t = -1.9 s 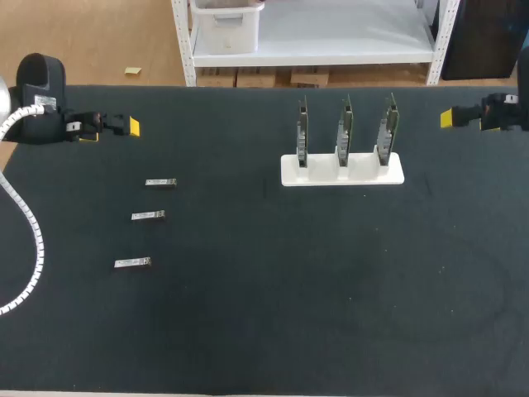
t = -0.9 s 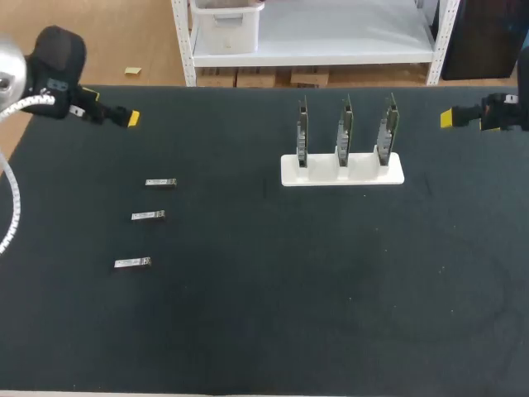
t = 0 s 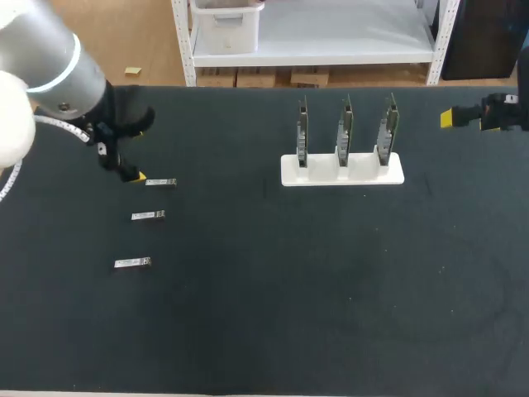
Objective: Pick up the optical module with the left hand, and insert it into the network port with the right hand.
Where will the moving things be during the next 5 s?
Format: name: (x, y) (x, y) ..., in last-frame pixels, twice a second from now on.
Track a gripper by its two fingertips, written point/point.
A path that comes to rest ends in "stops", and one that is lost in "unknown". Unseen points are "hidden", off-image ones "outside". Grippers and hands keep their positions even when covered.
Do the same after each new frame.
silver optical module: (161, 183) (161, 183) (161, 183) (161, 183) (162, 175) (157, 125) (171, 55) (218, 34) (262, 46) (291, 59) (301, 70)
robot's left gripper: (136, 135)/(139, 176) (151, 153)/(144, 190) (153, 161)/(149, 195) (151, 167)/(148, 199) (151, 180)/(150, 187) (147, 136)/(149, 140) (156, 51)/(160, 55) (215, 47)/(218, 51) (260, 58)/(261, 62) (292, 72)/(292, 76) (303, 81)/(304, 85)

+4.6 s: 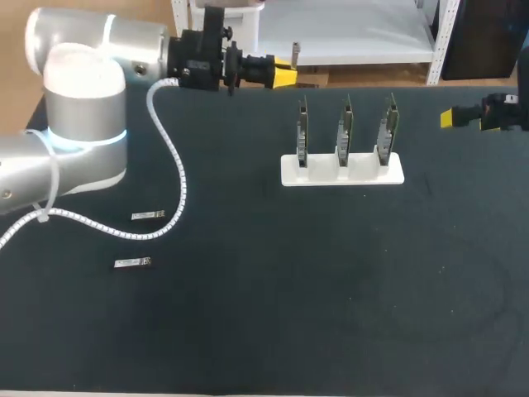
silver optical module: (294, 60) (302, 72) (306, 80) (308, 83) (308, 84) (305, 84) stops
robot's left gripper: (295, 72)/(295, 76) (303, 83)/(304, 87) (306, 90)/(306, 94) (310, 92)/(310, 96) (308, 94)/(308, 98) (305, 95)/(305, 99) stops
robot's right gripper: (444, 123)/(481, 126) (444, 123)/(481, 126) (444, 123)/(481, 126) (444, 123)/(481, 126) (444, 123)/(481, 126) (444, 123)/(481, 126) (444, 123)/(481, 126) (443, 120)/(480, 120) (423, 81)/(454, 64) (368, 74)/(387, 45) (340, 82)/(343, 51)

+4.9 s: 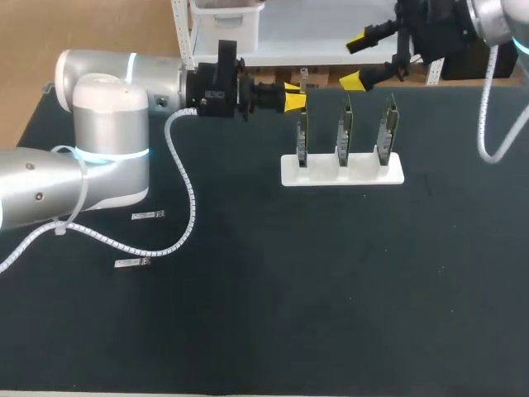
robot's left gripper: (304, 95)/(304, 99) (304, 95)/(304, 99) (304, 95)/(304, 99) (304, 95)/(304, 99) (304, 95)/(304, 99) (304, 95)/(304, 99) (304, 95)/(304, 99) (305, 96)/(305, 100) (303, 92)/(305, 103) (300, 85)/(304, 113) (292, 99)/(295, 129)
robot's right gripper: (343, 82)/(348, 49) (331, 84)/(324, 59) (322, 83)/(313, 60) (313, 89)/(307, 64) (305, 90)/(299, 65) (302, 92)/(297, 65) (301, 91)/(298, 66) (302, 80)/(301, 75) (302, 80)/(302, 76) (305, 80)/(304, 76) (307, 80)/(306, 76)

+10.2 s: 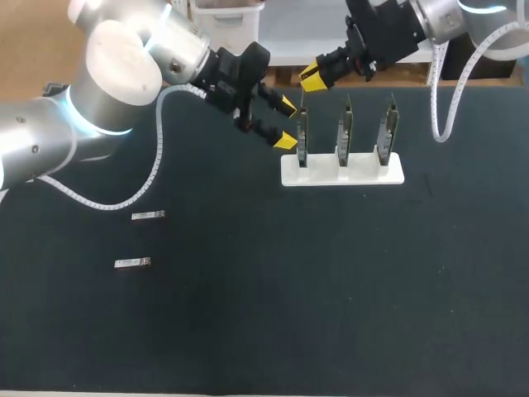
silver optical module: (303, 93) (303, 93) (303, 94) (303, 94) (303, 96) (304, 101) (303, 111) (303, 117) stops
robot's right gripper: (303, 84)/(302, 80) (303, 85)/(302, 81) (302, 87)/(301, 82) (302, 85)/(301, 80) (302, 89)/(301, 84) (303, 91)/(302, 86) (303, 93)/(301, 87) (306, 100)/(301, 74) (301, 94)/(300, 88) (300, 95)/(300, 95) (299, 99)/(299, 98)

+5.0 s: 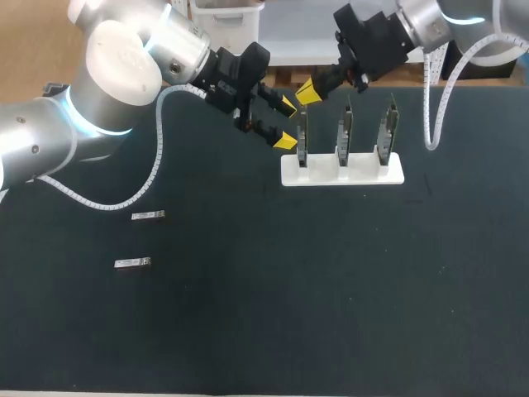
robot's left gripper: (293, 114)/(293, 143) (293, 114)/(293, 143) (293, 114)/(293, 143) (293, 114)/(293, 143) (293, 114)/(293, 143) (293, 114)/(293, 143) (293, 114)/(293, 143) (293, 114)/(293, 143) (293, 114)/(293, 143) (293, 114)/(293, 143) (278, 114)/(276, 145)
robot's right gripper: (299, 99)/(299, 98) (300, 99)/(300, 99) (304, 79)/(304, 79) (347, 75)/(347, 74) (374, 86)/(374, 86) (372, 91)/(372, 91) (371, 93)/(371, 93) (368, 91)/(368, 91) (366, 93)/(364, 89) (371, 103)/(360, 80) (372, 105)/(359, 78)

